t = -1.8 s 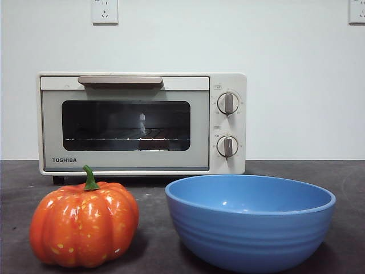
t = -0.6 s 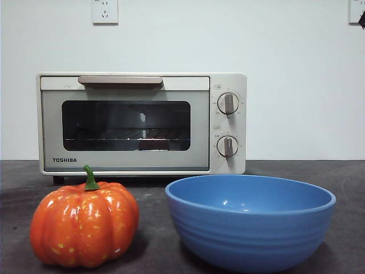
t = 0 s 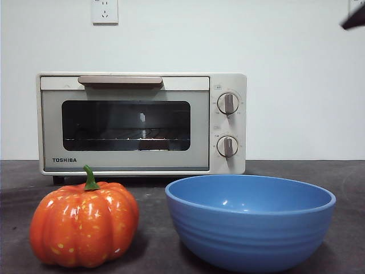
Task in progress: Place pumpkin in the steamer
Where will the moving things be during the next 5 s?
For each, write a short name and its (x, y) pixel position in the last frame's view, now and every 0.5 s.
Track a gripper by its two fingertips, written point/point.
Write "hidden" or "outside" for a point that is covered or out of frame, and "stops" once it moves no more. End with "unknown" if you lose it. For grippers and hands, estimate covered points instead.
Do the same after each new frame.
orange pumpkin: (84, 222) (84, 222) (84, 222) (84, 222) (88, 221) (89, 221) (76, 144) (175, 46) (244, 166) (244, 207) (243, 214)
right gripper: (342, 25)/(346, 29) (230, 38)/(233, 42) (99, 47)/(149, 83) (45, 169)/(119, 164) (45, 224)/(122, 193) (55, 238)/(126, 201) (43, 149)/(115, 136) (151, 38)/(211, 52) (222, 171)/(274, 154) (221, 222)/(270, 193) (209, 190)/(257, 179)

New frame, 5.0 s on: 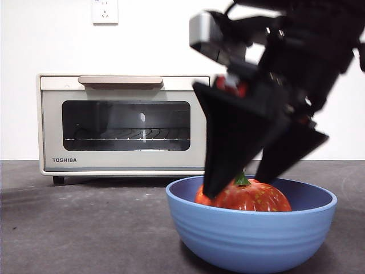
toaster oven door with window and handle: (125, 123) (125, 123) (125, 123) (125, 123) (125, 123) (125, 123) (123, 124) (116, 135) (111, 149) (111, 181) (111, 186)
left gripper: outside outside outside outside (80, 31)/(78, 35) (113, 68)/(110, 71) (125, 77)/(122, 80) (113, 114)/(109, 117) (91, 138)/(86, 140) (88, 133)/(84, 136) (38, 61)/(34, 64)
right gripper: (209, 196)/(257, 183) (207, 69)/(256, 92) (253, 68)/(298, 102) (281, 67)/(323, 108) (281, 67)/(323, 108) (281, 67)/(323, 108) (281, 67)/(323, 108) (281, 67)/(323, 108) (281, 67)/(324, 109) (282, 68)/(326, 111) (283, 72)/(332, 113)

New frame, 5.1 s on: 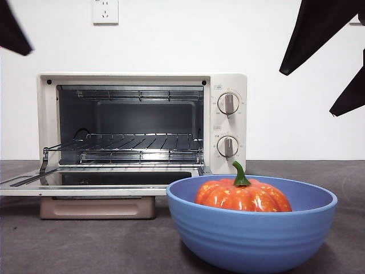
orange pumpkin: (243, 214) (243, 214) (243, 214) (244, 212) (244, 208) (223, 159) (157, 108) (140, 110) (144, 112) (147, 119) (148, 123)
blue ribbed bowl: (252, 221) (252, 221) (252, 221) (253, 221) (254, 218) (228, 167) (158, 111) (141, 114) (144, 115) (145, 123) (147, 127)
right gripper: (283, 73)/(332, 114) (293, 94)/(340, 127) (290, 154)/(329, 167) (292, 198)/(318, 196) (297, 203)/(310, 196) (281, 150)/(293, 147) (206, 108)/(213, 110) (181, 113)/(184, 116) (181, 114)/(184, 118) (181, 121)/(185, 124) (174, 122)/(190, 129)

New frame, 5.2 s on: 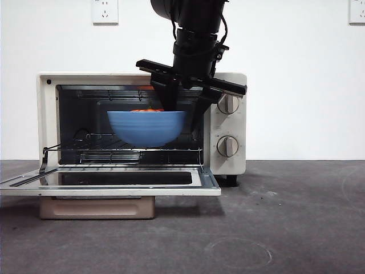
blue ribbed bowl: (147, 128) (147, 128) (147, 128) (147, 128) (147, 128) (147, 128) (147, 128) (147, 128) (148, 126) (152, 119) (153, 118)
toaster oven door with window and handle: (111, 186) (111, 186) (111, 186) (111, 186) (111, 186) (111, 186) (111, 186) (111, 186) (112, 178) (117, 145) (122, 124)
left gripper: outside outside outside outside outside outside outside outside (14, 189)/(11, 193) (34, 153)/(32, 157) (38, 110)/(36, 114)
right gripper: (171, 122)/(192, 131) (169, 119)/(190, 127) (167, 80)/(190, 85) (188, 17)/(211, 25) (198, 11)/(220, 26) (213, 34)/(232, 52) (230, 19)/(247, 40) (242, 8)/(258, 31) (242, 8)/(258, 31) (245, 10)/(260, 33) (246, 13)/(263, 35)

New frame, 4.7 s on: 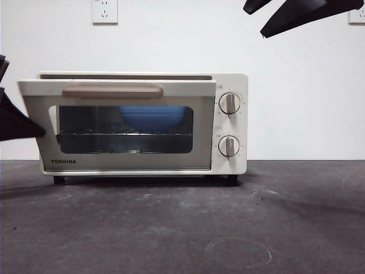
left gripper: (44, 132)/(43, 135) (34, 97)/(31, 101) (25, 63)/(21, 68) outside outside outside outside outside outside outside outside
right gripper: (247, 12)/(263, 35) (246, 13)/(263, 34) (245, 14)/(262, 33) (251, 20)/(262, 30) (254, 22)/(258, 27) (254, 22)/(258, 27) (254, 22)/(258, 27) (254, 22)/(258, 27) outside outside outside

